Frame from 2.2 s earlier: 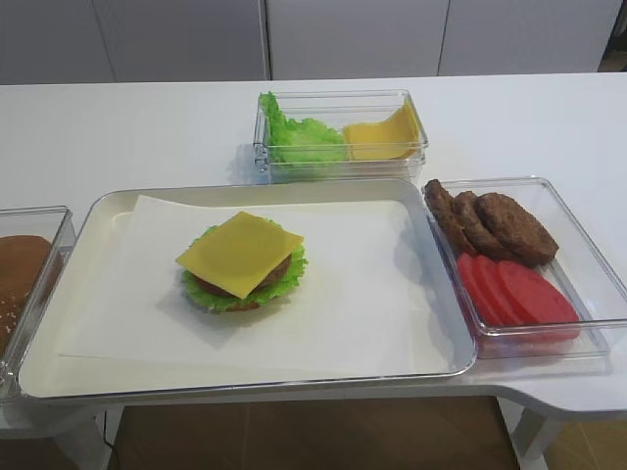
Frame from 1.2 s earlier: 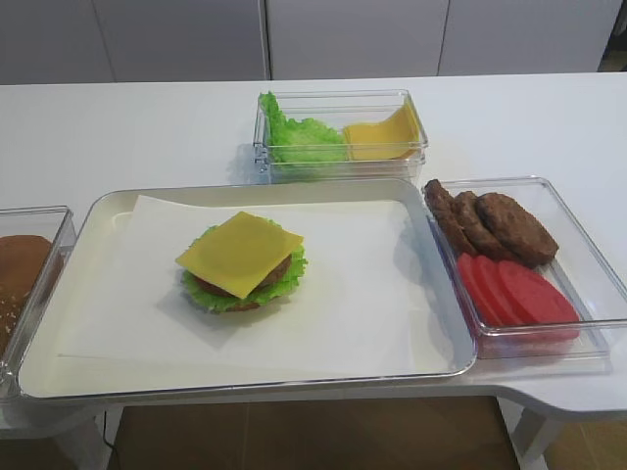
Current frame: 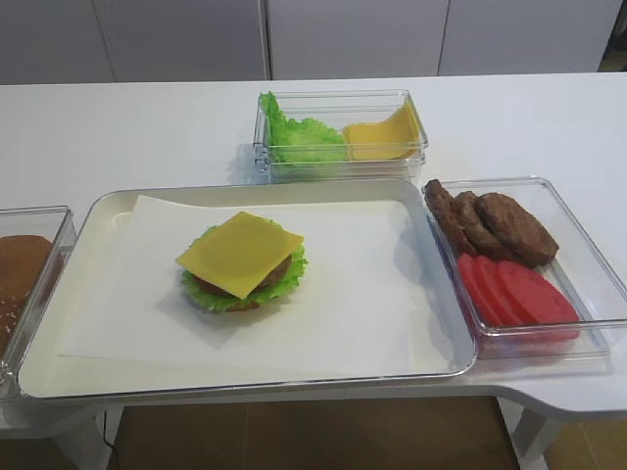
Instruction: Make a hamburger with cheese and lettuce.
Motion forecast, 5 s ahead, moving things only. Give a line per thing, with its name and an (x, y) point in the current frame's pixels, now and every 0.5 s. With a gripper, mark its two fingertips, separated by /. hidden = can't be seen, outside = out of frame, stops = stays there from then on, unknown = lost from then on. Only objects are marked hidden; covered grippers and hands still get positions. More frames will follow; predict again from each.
sesame top bun: (0, 328) (0, 328) (0, 328) (0, 328) (0, 328) (0, 326) (0, 319) (0, 308) stops

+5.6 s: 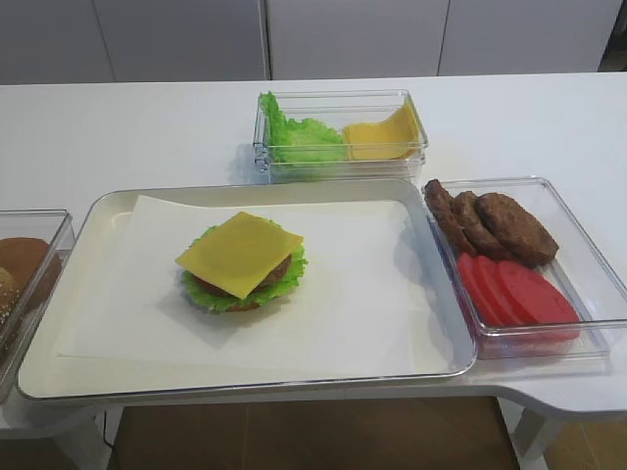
sesame top bun: (0, 304) (0, 304) (0, 304) (0, 304) (0, 307) hidden hidden hidden (60, 136) (129, 149) (161, 159)
robot's left gripper: outside outside/(1, 284) outside outside/(4, 296) outside outside outside outside (53, 125)/(66, 110) (129, 139)/(139, 125) (174, 152)/(180, 138)

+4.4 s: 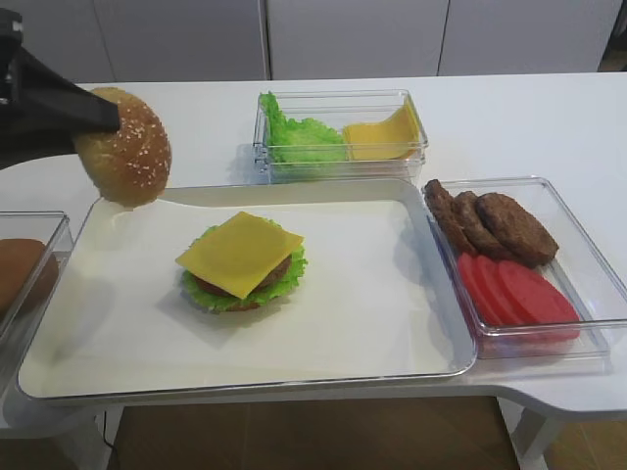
sesame top bun: (122, 147) (154, 157) (187, 168) (220, 184) (221, 194) (232, 209) (242, 221) (243, 221) (244, 220) (244, 218) (241, 224)
robot's left gripper: (117, 144)/(128, 131) (168, 152)/(175, 137) (184, 166)/(189, 152) (223, 184)/(228, 169) (222, 192)/(227, 177) (241, 206)/(247, 191) (242, 220)/(249, 207) (243, 220)/(250, 205) (241, 223)/(251, 202) (240, 223)/(252, 200) (237, 235)/(249, 214)

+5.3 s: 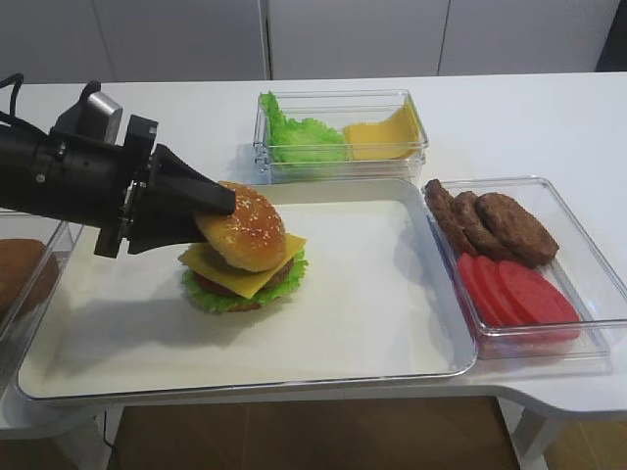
sesame top bun: (240, 226) (235, 234) (231, 236) (227, 236) (222, 237) (226, 238) (228, 239) (229, 239) (229, 236) (226, 240) (225, 243)
robot's left gripper: (236, 236)/(249, 215) (230, 250)/(246, 227) (229, 253)/(248, 225) (221, 257)/(241, 232) (212, 254)/(235, 231) (216, 259)/(242, 240) (220, 261)/(247, 243) (217, 266)/(251, 243) (212, 256)/(251, 235) (195, 258)/(238, 241) (187, 253)/(230, 240)

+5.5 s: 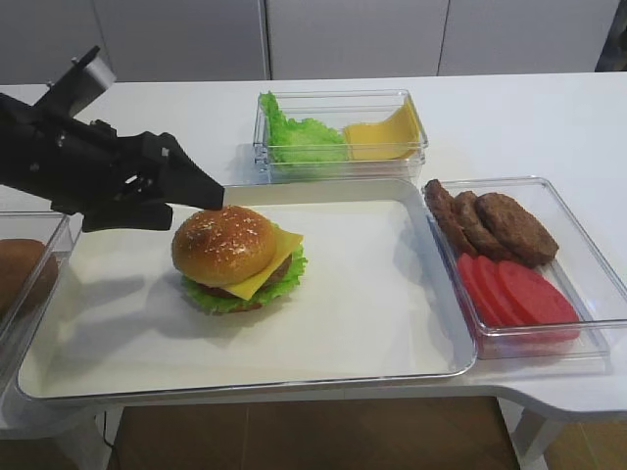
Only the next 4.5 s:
sesame top bun: (224, 246) (224, 246) (227, 246) (231, 247) (234, 248) (235, 248) (235, 248) (236, 248) stops
robot's left gripper: (190, 226)/(233, 210) (190, 220)/(234, 202) (199, 222)/(243, 205) (204, 237)/(248, 220) (209, 242)/(252, 225) (209, 241)/(252, 225) (209, 239)/(252, 223) (201, 235)/(244, 218) (211, 238)/(251, 219) (207, 227)/(247, 209)

